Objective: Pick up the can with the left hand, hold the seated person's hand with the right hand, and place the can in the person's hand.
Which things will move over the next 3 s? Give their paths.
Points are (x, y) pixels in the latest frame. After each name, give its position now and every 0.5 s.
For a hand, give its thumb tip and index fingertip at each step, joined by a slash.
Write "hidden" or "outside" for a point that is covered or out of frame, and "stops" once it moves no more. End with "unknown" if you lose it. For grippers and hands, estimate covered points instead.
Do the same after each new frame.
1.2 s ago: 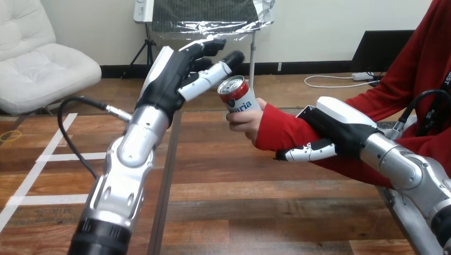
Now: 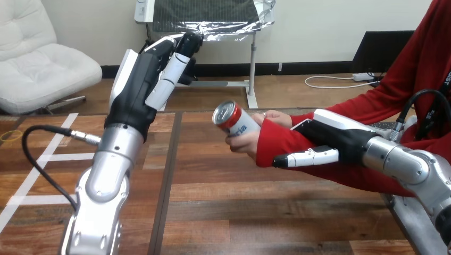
red and white can: (237, 125) (235, 134) (235, 143) (237, 148) (240, 152) (247, 158) (261, 167)
left robot hand: (195, 36)/(200, 41) (182, 42)/(200, 50) (166, 55)/(190, 65) (153, 68)/(179, 80) (143, 80)/(172, 92) (131, 89)/(163, 101) (118, 94)/(153, 104)
right robot hand: (273, 162)/(285, 133) (271, 163)/(279, 136) (270, 168)/(272, 138) (271, 163)/(271, 133) (273, 152)/(272, 123) (277, 139)/(273, 108) (284, 123)/(273, 88)
human hand on the left: (254, 116)/(227, 140) (250, 124)/(225, 150) (250, 132)/(226, 159) (252, 137)/(229, 164) (254, 140)/(232, 168) (260, 146)/(238, 173) (273, 155)/(250, 180)

